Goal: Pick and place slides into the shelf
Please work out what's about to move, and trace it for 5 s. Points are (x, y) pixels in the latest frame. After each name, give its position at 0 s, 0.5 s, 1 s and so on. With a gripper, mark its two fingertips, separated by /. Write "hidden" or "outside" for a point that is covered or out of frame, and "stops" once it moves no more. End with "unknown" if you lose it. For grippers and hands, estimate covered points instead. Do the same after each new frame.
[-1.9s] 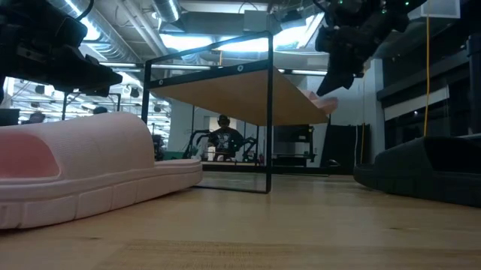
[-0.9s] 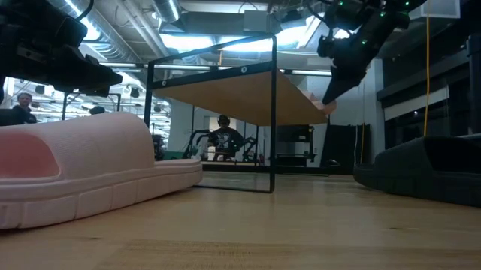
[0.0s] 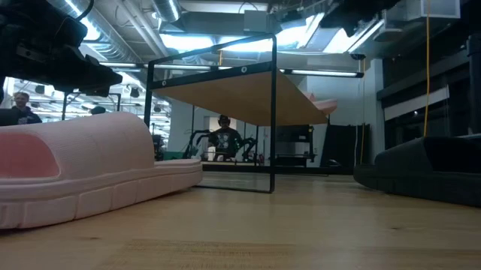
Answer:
robot's left gripper: (119, 81)/(119, 81) (118, 80)/(118, 80) (113, 76)/(113, 76) (92, 12)/(92, 12) (109, 22)/(109, 22) (123, 32)/(123, 32) (79, 26)/(79, 26) (113, 40)/(111, 39) (107, 45)/(84, 30) (106, 113)/(82, 104) (107, 111)/(83, 100)
robot's right gripper: (323, 22)/(323, 22) (341, 49)/(341, 49) (348, 67)/(348, 67) (348, 67)/(348, 68) (348, 66)/(348, 66) (348, 66)/(348, 66) (351, 64)/(351, 64) (352, 61)/(352, 62) (352, 58)/(352, 58) stops

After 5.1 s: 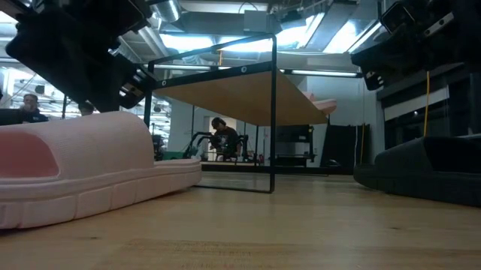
pink slide: (84, 171) (84, 171) (77, 172) (76, 172) (77, 169) (75, 162) (71, 154) (73, 145) (80, 135) (98, 129) (105, 122)
robot's left gripper: (110, 112)/(87, 102) (104, 126)/(80, 116) (72, 134)/(41, 120) (57, 134)/(54, 133) (79, 125)/(78, 124) (68, 95)/(67, 95) (77, 87)/(77, 87) (77, 103)/(77, 103) (80, 87)/(80, 87) (91, 102)/(91, 102) (95, 105)/(95, 105)
robot's right gripper: (354, 56)/(354, 57) (354, 56)/(354, 57) (354, 56)/(354, 57) (354, 56)/(354, 57) (354, 56)/(354, 57) (355, 58)/(354, 58) (356, 61)/(355, 61) (357, 64)/(356, 65) (359, 74)/(358, 75) (356, 83)/(356, 84) (356, 84)/(355, 84)

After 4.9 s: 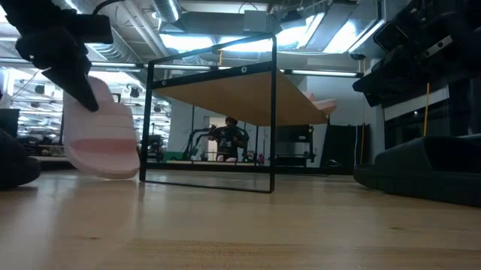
pink slide: (101, 130) (124, 89) (134, 65) (179, 41) (207, 47) (235, 54) (251, 57) (264, 60) (272, 65) (277, 71) (286, 83)
robot's left gripper: (94, 107)/(94, 107) (123, 67)/(123, 67) (136, 49)/(136, 49) (177, 23)/(177, 23) (218, 26)/(218, 26) (239, 36)/(239, 36) (242, 32)/(242, 32) (263, 36)/(263, 36) (275, 52)/(275, 52) (277, 55)/(277, 55) (281, 64)/(281, 64)
robot's right gripper: (356, 84)/(355, 84) (355, 83)/(355, 83) (355, 82)/(354, 82) (352, 72)/(351, 72) stops

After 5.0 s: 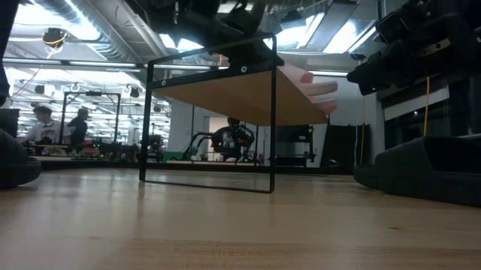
pink slide: (286, 83) (287, 85) (287, 87) (286, 89) (286, 89) (288, 90) stops
robot's left gripper: (281, 64)/(281, 64) (282, 67)/(282, 67) (281, 69)/(283, 66) (279, 70)/(281, 68) (279, 70)/(281, 68) (279, 70)/(281, 68) (276, 72)/(282, 66) (278, 56)/(282, 50) (287, 43)/(290, 37) (271, 38)/(272, 38) (271, 42)/(271, 42)
robot's right gripper: (350, 75)/(349, 75) (350, 75)/(349, 76) (350, 75)/(349, 76) (350, 75)/(349, 76) (350, 75)/(349, 76) (350, 75)/(349, 76) (350, 75)/(349, 76) (352, 79)/(351, 80) (353, 81)/(352, 81) (347, 50)/(347, 50) (346, 45)/(345, 45)

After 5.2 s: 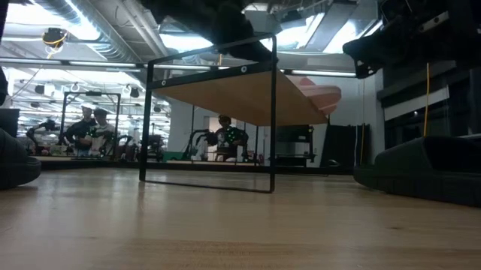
robot's left gripper: (275, 62)/(275, 62) (277, 74)/(277, 74) (273, 78)/(273, 78) (271, 79)/(271, 79) (272, 79)/(272, 79) (261, 36)/(261, 36) (232, 29)/(232, 29) (194, 35)/(194, 35) (192, 37)/(192, 37) stops
robot's right gripper: (346, 45)/(345, 45) (346, 45)/(345, 45) (346, 45)/(345, 45) (346, 45)/(345, 46) (346, 47)/(345, 48) (343, 42)/(343, 42) (340, 46)/(340, 46) (347, 65)/(346, 65) (350, 74)/(343, 72) (333, 97)/(327, 90) (332, 85)/(327, 79)

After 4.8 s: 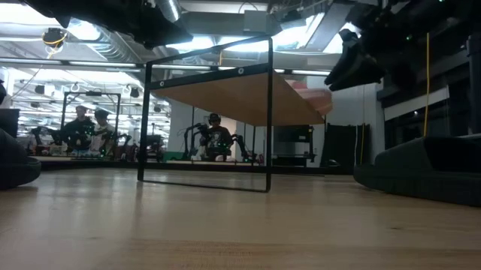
robot's right gripper: (331, 88)/(327, 82) (329, 83)/(324, 77) (328, 92)/(322, 85) (326, 95)/(321, 88) (328, 97)/(323, 91) (327, 96)/(323, 91) (325, 94)/(324, 93) (323, 89)/(323, 89) (328, 95)/(327, 91) (331, 96)/(329, 91) (335, 93)/(333, 88)

